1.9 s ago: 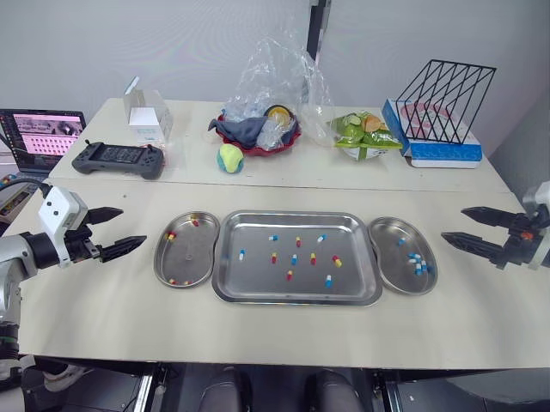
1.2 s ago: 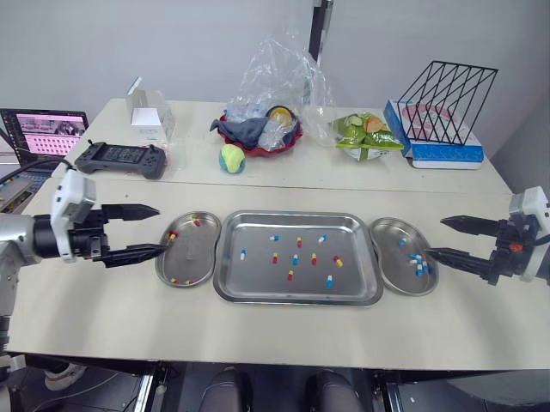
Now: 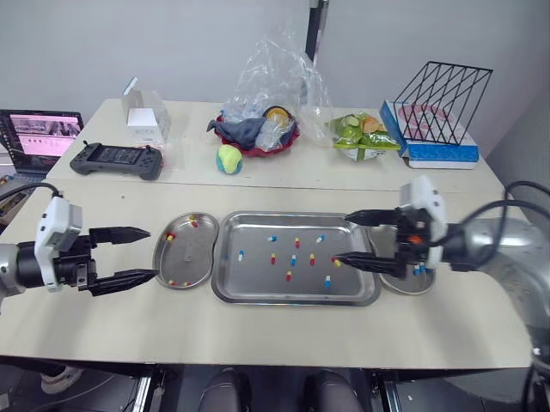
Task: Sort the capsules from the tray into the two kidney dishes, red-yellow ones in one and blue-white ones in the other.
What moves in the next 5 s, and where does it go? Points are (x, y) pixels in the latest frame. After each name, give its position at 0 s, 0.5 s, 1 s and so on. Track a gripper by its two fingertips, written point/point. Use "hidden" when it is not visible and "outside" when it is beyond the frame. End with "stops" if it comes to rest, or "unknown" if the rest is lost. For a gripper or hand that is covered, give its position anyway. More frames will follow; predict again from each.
blue-white capsule: (241, 256) (242, 256) hidden hidden hidden hidden hidden (246, 248) (352, 218) (390, 241) (387, 255)
left gripper: (151, 234)/(160, 272) (127, 257)/(146, 293) (118, 263)/(141, 299) (119, 254)/(140, 290) (122, 250)/(143, 286) (124, 248)/(145, 284) (124, 247)/(145, 283) (124, 246)/(145, 281) (152, 242)/(167, 279) (164, 234)/(176, 271) (162, 226)/(176, 261)
right gripper: (344, 218)/(333, 257) (266, 225)/(252, 259) (238, 237)/(225, 259) (239, 247)/(232, 257) (240, 249)/(234, 258) (241, 248)/(238, 254) (241, 250)/(239, 255) (246, 245)/(244, 250) (353, 215)/(351, 221) (392, 237)/(389, 244) (437, 214)/(418, 230)

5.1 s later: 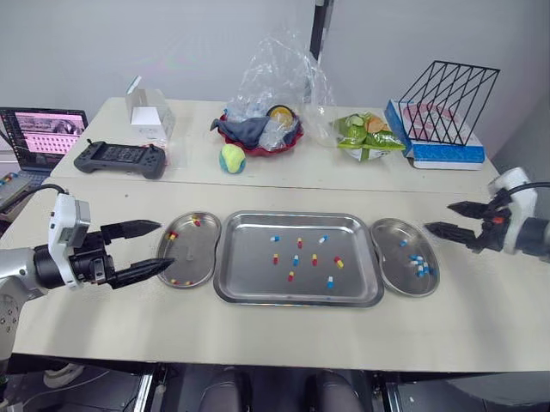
blue-white capsule: (384, 257) (382, 258) (383, 258) (384, 259) (388, 261) (393, 262) stops
blue-white capsule: (275, 239) (273, 239) (274, 239) (275, 239) (279, 239) (283, 239) stops
blue-white capsule: (296, 260) (294, 260) (295, 261) (296, 261) (300, 261) (304, 261) stops
red-yellow capsule: (315, 259) (312, 259) (314, 259) (315, 259) (319, 260) (323, 261) stops
left gripper: (162, 225)/(175, 259) (122, 207)/(150, 231) (130, 215)/(153, 238) (158, 222)/(175, 248) (223, 223)/(245, 249) (255, 235)/(276, 253) (279, 250)/(297, 258) (278, 241)/(291, 247) (273, 229)/(280, 233) (233, 213)/(236, 217) (210, 224)/(219, 233)
right gripper: (447, 207)/(424, 226) (487, 206)/(458, 219) (463, 202)/(436, 219) (427, 201)/(406, 225) (392, 212)/(379, 245) (406, 226)/(392, 261) (433, 240)/(415, 276) (433, 238)/(414, 274) (430, 235)/(411, 271) (422, 231)/(403, 267) (414, 226)/(397, 262)

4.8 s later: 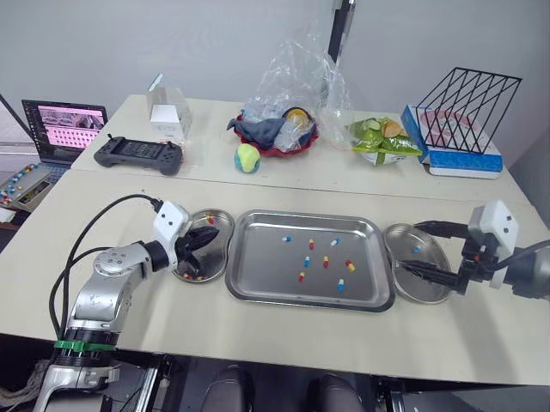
blue-white capsule: (397, 264) (394, 262) (390, 260) (388, 259) (383, 257) (385, 258) (386, 258) hidden hidden hidden hidden
blue-white capsule: (286, 239) (284, 239) (280, 239) (278, 239) (274, 239) (275, 239) (276, 239) (275, 239) (274, 239) hidden hidden
blue-white capsule: (307, 262) (304, 261) (301, 261) (299, 261) stops
red-yellow capsule: (326, 262) (323, 261) (320, 260) (318, 260) stops
left gripper: (216, 227)/(219, 230) (201, 220)/(220, 239) (125, 203)/(150, 223) (111, 215)/(136, 235) (112, 215)/(137, 235) (120, 218)/(145, 241) (128, 221)/(152, 246) (136, 226)/(160, 253) (143, 232)/(168, 259) (142, 231)/(166, 259) (158, 220)/(179, 247)
right gripper: (413, 226)/(396, 262) (414, 226)/(397, 262) (463, 211)/(437, 233) (468, 210)/(441, 230) (448, 216)/(424, 233) (407, 206)/(388, 227) (365, 196)/(352, 221) (318, 213)/(310, 233) (270, 231)/(267, 245) (272, 235)/(270, 241) (348, 230)/(346, 235)

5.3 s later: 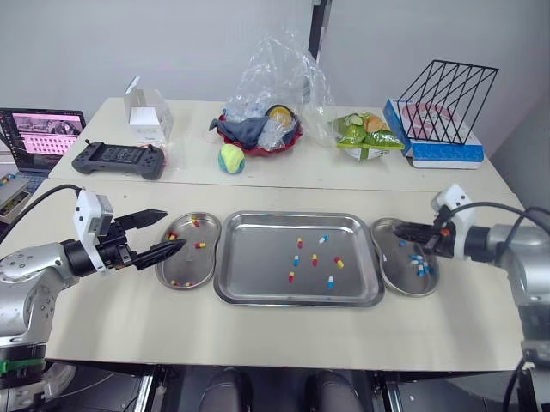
blue-white capsule: (384, 257) (386, 258) (387, 259) (386, 259) (386, 259) (387, 259) (392, 261) (395, 263) stops
red-yellow capsule: (200, 245) (202, 245) (203, 245) (203, 245) (202, 245) (203, 244) (208, 243) (212, 242) stops
red-yellow capsule: (315, 259) (316, 259) (317, 260) (317, 260) (317, 259) (317, 259) (321, 260) stops
left gripper: (168, 213)/(187, 240) (172, 212)/(190, 239) (143, 208)/(166, 232) (142, 208)/(165, 231) (140, 208)/(163, 230) (153, 213)/(176, 234) (222, 232)/(243, 257) (278, 249)/(298, 275) (286, 255)/(299, 272) (294, 260)/(301, 268) (286, 255)/(290, 258)
right gripper: (394, 227)/(392, 232) (407, 238)/(397, 248) (458, 210)/(431, 230) (463, 214)/(436, 232) (468, 218)/(441, 235) (471, 224)/(445, 241) (469, 239)/(446, 264) (468, 252)/(446, 283) (468, 256)/(445, 286) stops

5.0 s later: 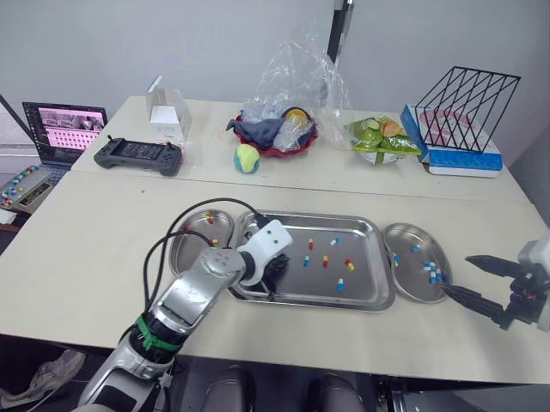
blue-white capsule: (396, 263) (395, 263) (392, 261) (391, 261) (389, 260) (383, 257) (362, 251) (390, 263) (392, 262) (383, 257) (383, 257)
red-yellow capsule: (213, 241) (211, 242) (209, 243) (208, 243) (206, 243) (199, 246) (177, 256) (207, 246) (209, 244) (200, 246) hidden
blue-white capsule: (396, 257) (394, 256) (392, 255) (391, 255) (389, 254) (382, 251) (361, 245) (391, 257) (392, 256) (383, 251) (383, 251)
red-yellow capsule: hidden hidden hidden hidden (174, 249) (166, 254) (143, 266) (175, 251) (177, 250) (168, 254) hidden
blue-white capsule: (306, 261) (305, 261) (302, 261) (301, 261) (300, 261) (295, 260) (276, 262) (301, 263) (303, 262) (296, 261) (296, 261)
red-yellow capsule: (326, 261) (324, 261) (322, 261) (321, 260) (320, 260) (313, 259) (294, 259) (320, 263) (321, 262) (314, 260) (314, 260)
left gripper: (286, 255)/(290, 258) (225, 202)/(229, 205) (202, 233)/(205, 236) (174, 209)/(194, 228) (108, 188)/(137, 204) (94, 213)/(123, 227) (96, 210)/(125, 224) (96, 212)/(125, 227) (97, 212)/(126, 227) (98, 211)/(127, 226) (130, 210)/(156, 230)
right gripper: (465, 258)/(441, 286) (447, 246)/(425, 273) (443, 239)/(422, 266) (463, 237)/(440, 262) (487, 226)/(458, 241) (496, 233)/(465, 243) (498, 233)/(467, 244) (493, 231)/(463, 242) (491, 232)/(461, 243) (491, 234)/(461, 245) (447, 231)/(422, 248)

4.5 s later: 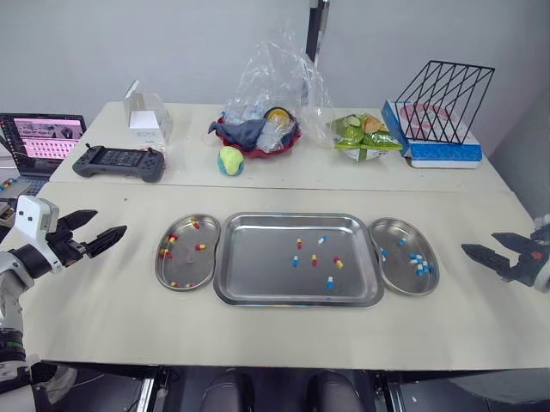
red-yellow capsule: (314, 260) (314, 260) (314, 260) (314, 260) hidden hidden (306, 296) hidden hidden (295, 267) (296, 268)
left gripper: (98, 211)/(127, 226) (130, 210)/(156, 230) (163, 209)/(184, 235) (195, 208)/(212, 239) (160, 222)/(181, 253) (146, 226)/(168, 257) (145, 223)/(168, 255) (147, 222)/(170, 253) (148, 218)/(171, 248) (144, 214)/(168, 244) (123, 216)/(149, 242)
right gripper: (491, 234)/(461, 245) (447, 231)/(422, 248) (403, 227)/(383, 251) (359, 223)/(344, 254) (314, 237)/(293, 264) (295, 247)/(277, 268) (294, 256)/(284, 269) (292, 259)/(288, 265) (339, 244)/(336, 250) (397, 227)/(392, 233) (450, 215)/(428, 224)

